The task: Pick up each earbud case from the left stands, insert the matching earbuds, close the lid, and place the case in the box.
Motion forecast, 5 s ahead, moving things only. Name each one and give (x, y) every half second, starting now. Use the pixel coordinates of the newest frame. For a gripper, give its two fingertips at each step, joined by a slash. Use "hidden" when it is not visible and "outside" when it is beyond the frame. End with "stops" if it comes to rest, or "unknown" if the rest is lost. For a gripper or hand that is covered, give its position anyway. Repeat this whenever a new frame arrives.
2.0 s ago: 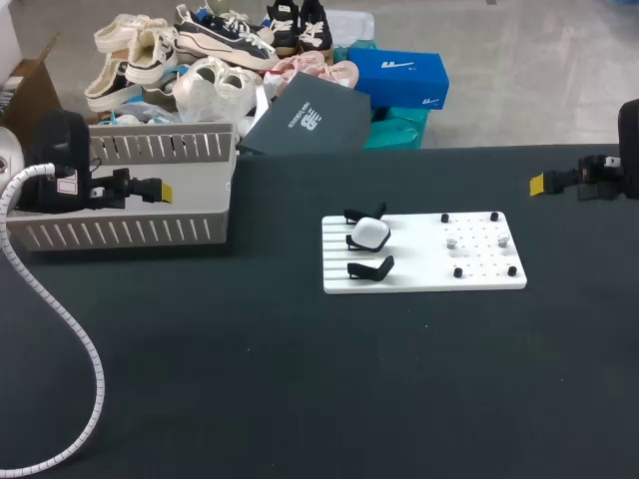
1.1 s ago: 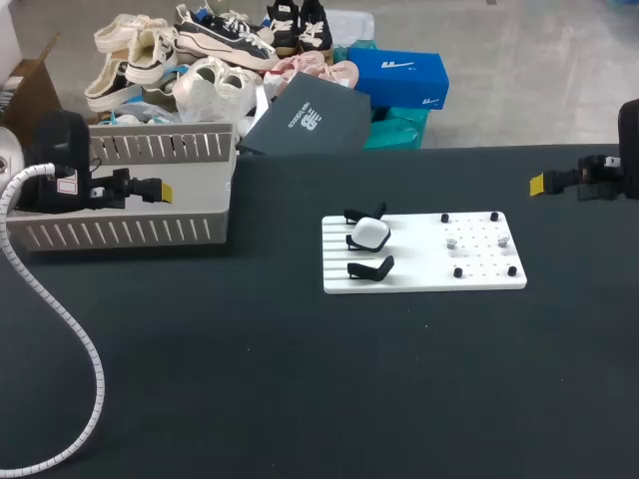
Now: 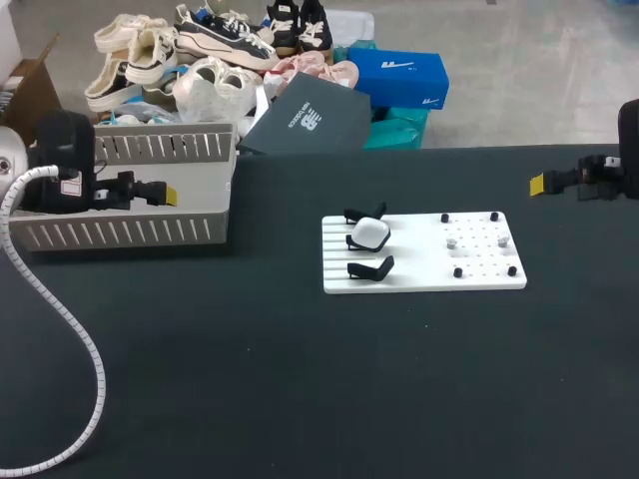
robot's left gripper: (129, 203)/(175, 199) (163, 168)/(200, 181) (213, 159)/(231, 192) (270, 171)/(274, 213) (316, 191)/(318, 232) (339, 207)/(345, 237) (343, 218)/(350, 243) (353, 221)/(359, 246) (358, 227)/(363, 246) (362, 228)/(366, 245) (363, 230)/(366, 243)

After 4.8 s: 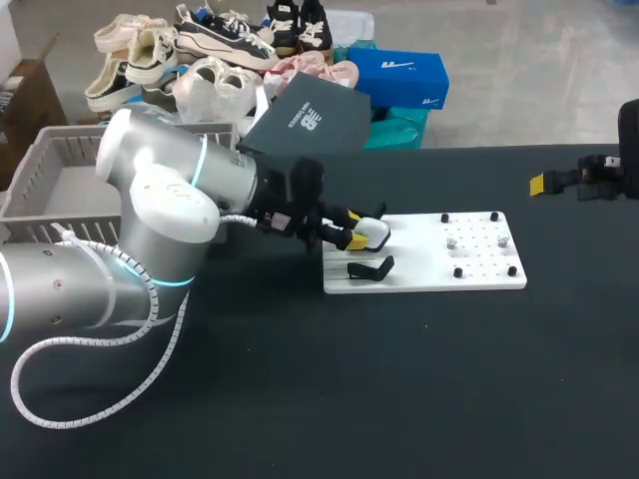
white earbud case: (370, 234) (370, 232) (366, 222) (358, 205) (356, 209) (378, 227) (402, 235) (409, 237) (410, 237) (416, 246) (420, 248)
robot's left gripper: (363, 229)/(366, 243) (364, 231)/(366, 241) (362, 221)/(363, 231) (351, 201)/(351, 211) (351, 206)/(350, 219) (373, 226)/(372, 241) (402, 233)/(402, 248) (404, 232)/(405, 248) (404, 232)/(405, 248) (410, 242)/(412, 257) (415, 242)/(416, 257)
robot's right gripper: (535, 190)/(579, 194) (535, 190)/(579, 194) (535, 190)/(579, 194) (535, 190)/(579, 194) (535, 190)/(579, 194) (535, 190)/(579, 194) (535, 190)/(579, 194) (535, 190)/(579, 194) (535, 190)/(579, 194) (539, 206)/(582, 206) (526, 249)/(567, 238)

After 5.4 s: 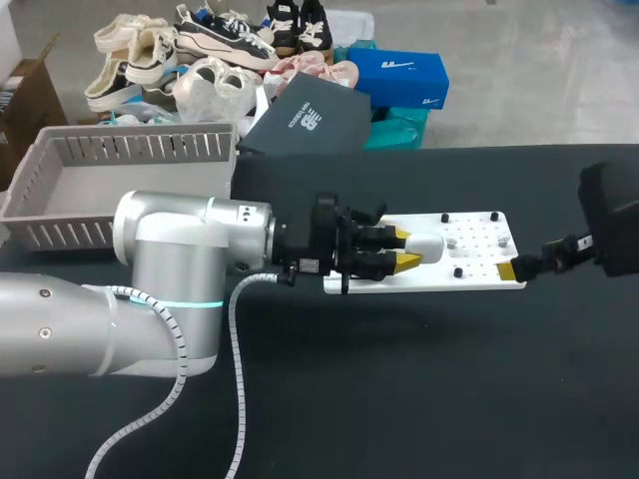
white earbud case: (423, 249) (424, 248) (424, 247) (424, 247) (424, 247) (424, 246) (424, 245) (422, 243) (411, 242) stops
robot's right gripper: (505, 271)/(546, 253) (472, 280)/(515, 260) (449, 271)/(494, 253) (439, 265)/(485, 248) (434, 258)/(481, 242) (433, 256)/(481, 241) (432, 247)/(480, 232) (452, 227)/(501, 211) (492, 237)/(544, 218) (486, 250)/(532, 227) (493, 239)/(524, 225)

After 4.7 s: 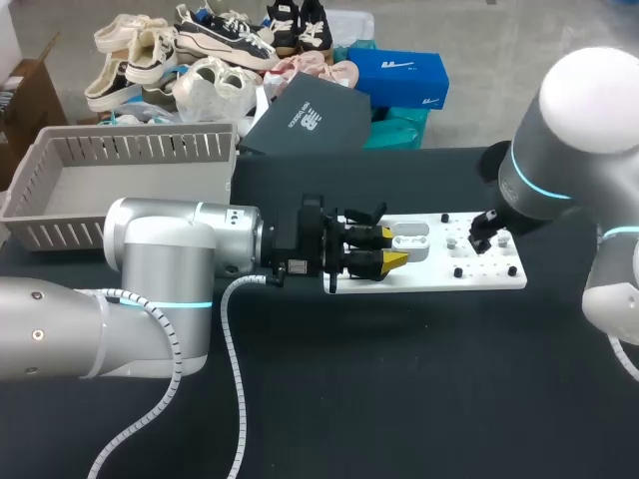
white earbud: (503, 241) (503, 241) (503, 241) (503, 241) (505, 235) (506, 228) (508, 222) hidden hidden (424, 230) (424, 229)
robot's right gripper: (485, 246)/(529, 224) (495, 239)/(521, 226) (495, 242)/(520, 231) (499, 244)/(519, 235) (503, 244)/(516, 238) (504, 243)/(513, 239) (507, 228)/(516, 224) (502, 215)/(511, 210) (471, 229)/(481, 224) (432, 239)/(443, 235) (422, 239)/(433, 235)

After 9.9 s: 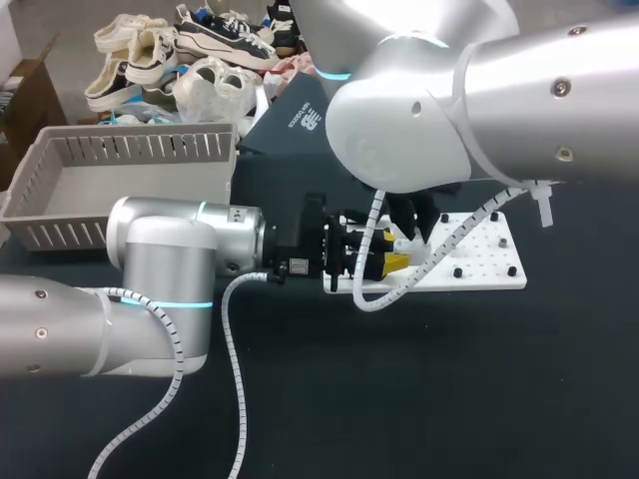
robot's right gripper: (419, 238)/(429, 240) (419, 239)/(429, 241) (421, 241)/(431, 243) (417, 242)/(434, 246) (421, 226)/(440, 231) (456, 213)/(485, 220) (476, 211)/(514, 224) (469, 217)/(503, 234) (449, 226)/(484, 243) (440, 233)/(471, 249) (440, 238)/(464, 252)

